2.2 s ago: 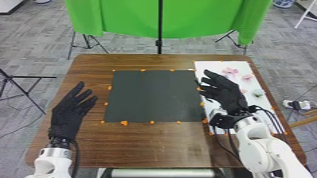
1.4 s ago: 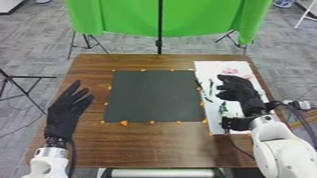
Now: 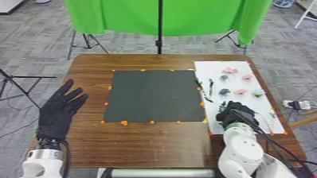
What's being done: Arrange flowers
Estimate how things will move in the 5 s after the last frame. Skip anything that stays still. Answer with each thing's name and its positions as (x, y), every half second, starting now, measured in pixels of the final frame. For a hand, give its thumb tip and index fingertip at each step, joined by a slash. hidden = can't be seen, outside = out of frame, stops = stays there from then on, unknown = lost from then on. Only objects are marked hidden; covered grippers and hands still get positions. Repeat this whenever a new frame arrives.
green leafy sprig: (223, 114) hidden (224, 114) hidden hidden hidden hidden hidden (126, 107) stops
left robot hand: (84, 102)/(87, 95) (83, 101)/(86, 94) (81, 98)/(84, 92) (87, 86)/(90, 80) (92, 74)/(95, 68) (96, 64)/(99, 58) (96, 61)/(99, 55) (91, 64)/(95, 58) (84, 75)/(87, 69) (81, 77)/(84, 71) (79, 78)/(82, 71)
right robot hand: (217, 119)/(221, 113) (215, 117)/(219, 111) (220, 114)/(223, 108) (186, 107)/(188, 102) (153, 101)/(154, 95) (126, 97)/(126, 90) (123, 100)/(125, 92) (117, 101)/(122, 92) (126, 109)/(130, 100) (129, 113)/(133, 102) (130, 114)/(132, 103)

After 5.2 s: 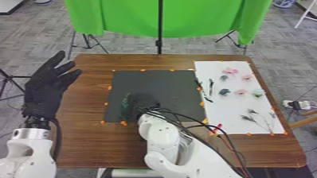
thin branched sprig with buds: (260, 120) hidden hidden (261, 120) (264, 119) (231, 101) (161, 100) (149, 107) (144, 110) (147, 109) (147, 109)
left robot hand: (78, 78)/(81, 71) (74, 85)/(77, 79) (72, 88)/(75, 82) (72, 90)/(75, 84) (71, 92)/(74, 86) (66, 94)/(69, 88) (66, 94)/(69, 88) (72, 90)/(75, 84) (77, 88)/(80, 81) (79, 90)/(82, 83) (77, 93)/(80, 87)
right robot hand: (130, 114)/(132, 103) (196, 89)/(204, 84) (228, 98)/(234, 94) (251, 116)/(254, 111) (266, 120)/(268, 115) (233, 101)/(237, 95) (162, 100)/(164, 93) (151, 107)/(153, 100) (144, 112)/(146, 104) (151, 107)/(154, 99) (169, 95)/(174, 88)

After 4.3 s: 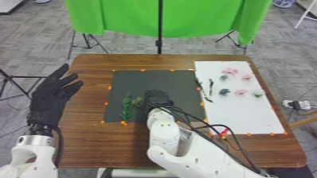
dark green forked stem: (205, 90) hidden hidden hidden hidden (205, 90) (209, 89) (209, 82) (195, 91) (177, 104) (174, 108)
left robot hand: (79, 89)/(83, 82) (78, 92)/(81, 85) (76, 95)/(79, 89) (75, 96)/(78, 90) (76, 96)/(79, 90) (76, 96)/(79, 90) (75, 97)/(78, 91) (74, 98)/(77, 92) stops
right robot hand: (144, 112)/(146, 103) (162, 100)/(166, 93) (180, 88)/(186, 82) (192, 82)/(198, 77) (196, 85)/(200, 80) (199, 88)/(202, 83) (204, 88)/(208, 83) (206, 81)/(210, 76) (192, 90)/(195, 85) (174, 104)/(177, 97) (170, 106)/(172, 98)

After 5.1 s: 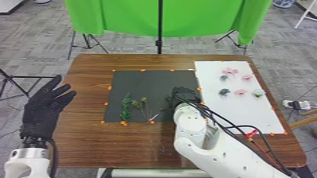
left robot hand: (72, 98)/(76, 92) (71, 98)/(75, 92) (71, 98)/(74, 91) (70, 97)/(73, 91) (72, 97)/(75, 90) (74, 98)/(77, 92) (72, 94)/(75, 88) (69, 89)/(73, 83) (73, 78)/(76, 72) (74, 75)/(77, 69) (71, 83)/(75, 76)
right robot hand: (170, 105)/(172, 97) (183, 96)/(187, 88) (196, 86)/(201, 78) (210, 76)/(215, 69) (220, 96)/(223, 88) (220, 98)/(222, 91) (187, 94)/(187, 87) (145, 90)/(143, 83) (122, 98)/(118, 89) (120, 97)/(116, 88) (149, 83)/(149, 74)

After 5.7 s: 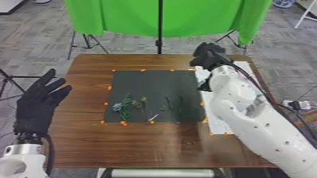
pink flower: hidden hidden hidden hidden (130, 78) hidden hidden hidden (126, 99) stops
left robot hand: (68, 93)/(71, 87) (69, 95)/(72, 89) (70, 97)/(73, 90) (72, 98)/(75, 92) (72, 89)/(75, 83) (74, 79)/(77, 72) (75, 77)/(78, 71) (75, 81)/(78, 75) (74, 85)/(77, 79) (74, 93)/(77, 87) (73, 102)/(76, 95)
right robot hand: (190, 64)/(194, 55) (226, 89)/(231, 82) (235, 94)/(239, 88) (224, 89)/(227, 82) (160, 84)/(160, 77) (124, 86)/(121, 79) (121, 89)/(118, 81) (122, 90)/(120, 80) (124, 90)/(122, 78) (169, 89)/(171, 78) (226, 87)/(232, 79)

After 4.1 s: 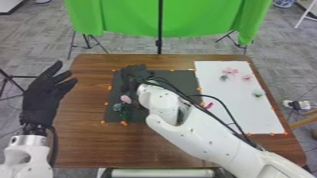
white flower with green base: (258, 93) (258, 93) (258, 93) (255, 92) (251, 89) (224, 83) (165, 78) (135, 84) hidden hidden hidden
left robot hand: (74, 86)/(77, 80) (74, 95)/(77, 88) (73, 104)/(76, 97) (74, 105)/(77, 99) (75, 105)/(78, 98) (75, 105)/(78, 99) (74, 104)/(77, 98) (75, 101)/(78, 94) (77, 100)/(80, 93) (78, 99)/(81, 93) (79, 102)/(82, 96)
right robot hand: (124, 90)/(122, 78) (180, 88)/(183, 79) (237, 86)/(244, 79) (248, 86)/(255, 80) (247, 87)/(252, 81) (222, 83)/(226, 78) (165, 81)/(166, 74) (134, 90)/(133, 82) (132, 94)/(131, 85) (139, 95)/(139, 86) (180, 79)/(183, 71)

